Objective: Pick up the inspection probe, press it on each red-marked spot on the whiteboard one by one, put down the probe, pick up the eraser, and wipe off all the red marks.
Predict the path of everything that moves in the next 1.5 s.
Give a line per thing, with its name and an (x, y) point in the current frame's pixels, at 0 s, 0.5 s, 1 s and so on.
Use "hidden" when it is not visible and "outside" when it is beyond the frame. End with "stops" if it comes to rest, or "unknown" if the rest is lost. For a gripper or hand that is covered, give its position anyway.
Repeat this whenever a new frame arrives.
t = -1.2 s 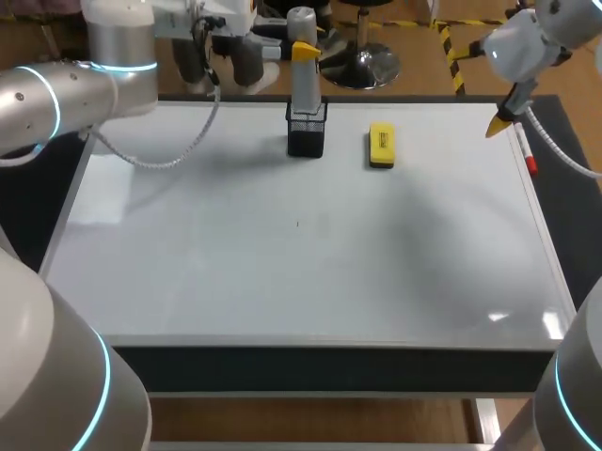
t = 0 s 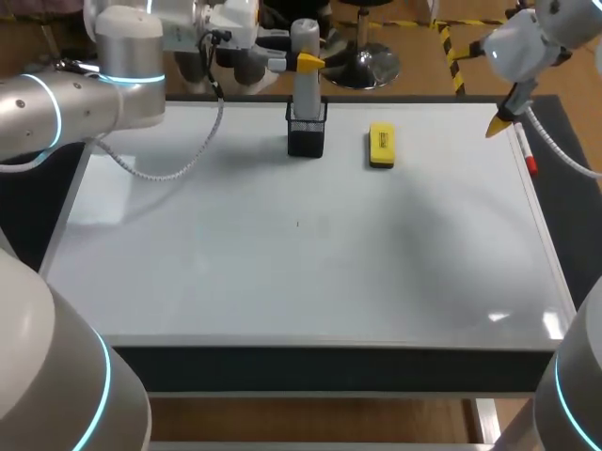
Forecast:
gray cylindrical inspection probe: (307, 78) (308, 86) (306, 95) (306, 101)
robot's left gripper: (318, 51) (320, 60) (318, 69) (318, 77)

